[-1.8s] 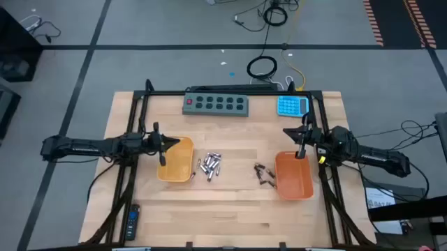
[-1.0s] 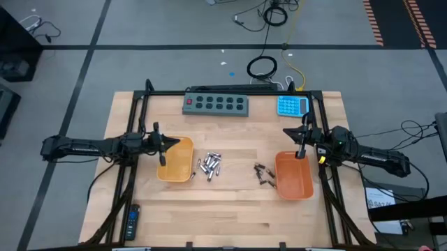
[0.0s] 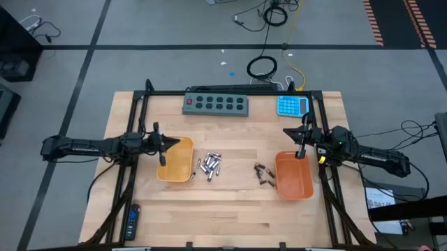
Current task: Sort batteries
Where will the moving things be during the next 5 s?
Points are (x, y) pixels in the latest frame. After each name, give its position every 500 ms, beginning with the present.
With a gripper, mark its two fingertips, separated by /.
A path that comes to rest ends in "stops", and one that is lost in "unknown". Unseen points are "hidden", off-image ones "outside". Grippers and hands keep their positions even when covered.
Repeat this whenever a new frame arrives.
robot's left gripper: (180, 141)/(180, 142) (180, 141)/(180, 142) (180, 141)/(180, 141) (180, 139)/(181, 139) (179, 133)/(179, 134) (179, 137)/(179, 137) (182, 138)/(183, 139) (188, 132)/(189, 136) stops
robot's right gripper: (283, 130)/(283, 130) (283, 130)/(283, 130) (283, 130)/(283, 130) (283, 130)/(283, 130) (280, 138)/(280, 138) (275, 148)/(275, 148) (256, 159)/(256, 155) (258, 167)/(258, 160) (261, 168)/(261, 162) (263, 169)/(264, 163) (264, 165)/(264, 164)

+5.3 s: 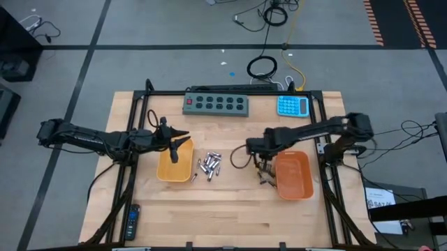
black and copper battery: hidden hidden (284, 171) (284, 171) (284, 171) (284, 171) (284, 171) hidden hidden hidden (293, 167)
black and copper battery: hidden (261, 166) hidden hidden hidden hidden hidden hidden hidden hidden (296, 165)
robot's left gripper: (190, 132)/(191, 136) (201, 136)/(202, 140) (209, 143)/(209, 148) (214, 151)/(215, 155) (222, 160)/(222, 164) (222, 162)/(222, 167) (219, 157)/(219, 162) (213, 155)/(213, 159) (212, 154)/(212, 159) (207, 152)/(207, 160) (208, 163)/(206, 171)
robot's right gripper: (265, 155)/(265, 154) (286, 174)/(288, 170) (271, 169)/(273, 162) (259, 167)/(261, 161) (259, 168)/(261, 163) (258, 169)/(260, 165) (257, 158)/(257, 157) (281, 169)/(283, 167) (276, 167)/(279, 163) (250, 153)/(252, 148) (246, 146)/(248, 141)

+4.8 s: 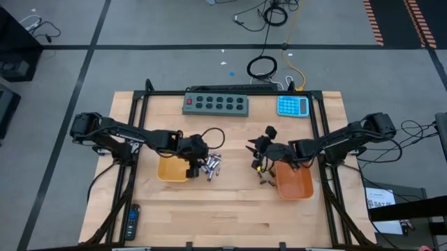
silver battery: (210, 176) hidden hidden hidden hidden hidden hidden hidden hidden hidden (172, 160)
robot's left gripper: (206, 158)/(206, 165) (210, 170)/(208, 177) (208, 177)/(209, 184) (208, 174)/(210, 180) (208, 173)/(211, 179) (208, 170)/(210, 177) (209, 171)/(210, 173) (203, 162)/(204, 164) (169, 155)/(171, 159) (185, 144)/(187, 153) (201, 154)/(201, 161)
robot's right gripper: (245, 147)/(248, 142) (246, 145)/(248, 141) (246, 145)/(248, 140) (246, 145)/(248, 141) (246, 146)/(248, 141) (247, 146)/(249, 141) (247, 146)/(249, 141) (247, 146)/(249, 141) (248, 147)/(249, 143) (242, 141)/(243, 136) (240, 138)/(241, 133)

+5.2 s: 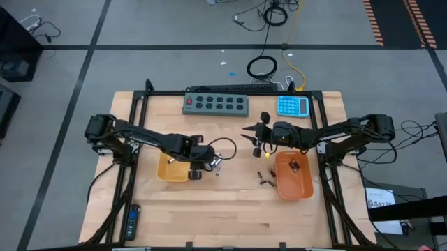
silver battery: (172, 160) (172, 160) (169, 164) (175, 171) (178, 175) (181, 178) stops
robot's left gripper: (204, 156)/(203, 163) (200, 159)/(198, 166) (201, 161)/(199, 168) (202, 159)/(199, 166) (213, 147)/(211, 154) (212, 149)/(211, 156) (206, 151)/(207, 157) (206, 151)/(207, 157) (205, 152)/(207, 158) (202, 151)/(204, 157) (195, 151)/(197, 157)

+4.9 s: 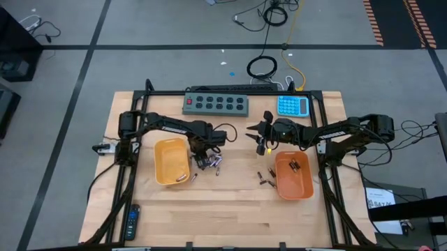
robot's left gripper: (196, 151)/(198, 157) (196, 152)/(196, 154) (182, 158)/(183, 160) (163, 151)/(165, 159) (169, 142)/(166, 150) (171, 139)/(166, 146) (169, 137)/(163, 144) (169, 141)/(167, 149) (201, 148)/(202, 157) (205, 155)/(206, 164) (200, 166)/(200, 175)
robot's right gripper: (245, 133)/(246, 128) (245, 133)/(246, 128) (245, 134)/(246, 129) (245, 134)/(246, 129) (245, 134)/(246, 129) (245, 134)/(246, 129) (245, 134)/(246, 130) (245, 135)/(246, 130) (245, 136)/(245, 132) (244, 134)/(245, 133) (243, 141)/(243, 137)

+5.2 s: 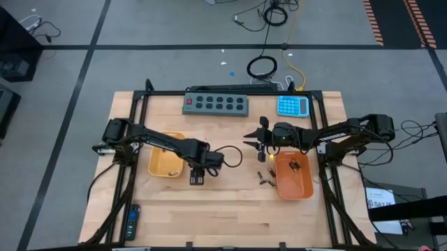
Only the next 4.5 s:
robot's left gripper: (200, 162)/(200, 171) (199, 162)/(198, 169) (194, 163)/(194, 164) (186, 154)/(186, 156) (176, 149)/(176, 151) (171, 158)/(172, 159) (171, 159)/(171, 161) (169, 157)/(171, 161) (170, 154)/(172, 158) (179, 146)/(181, 151)

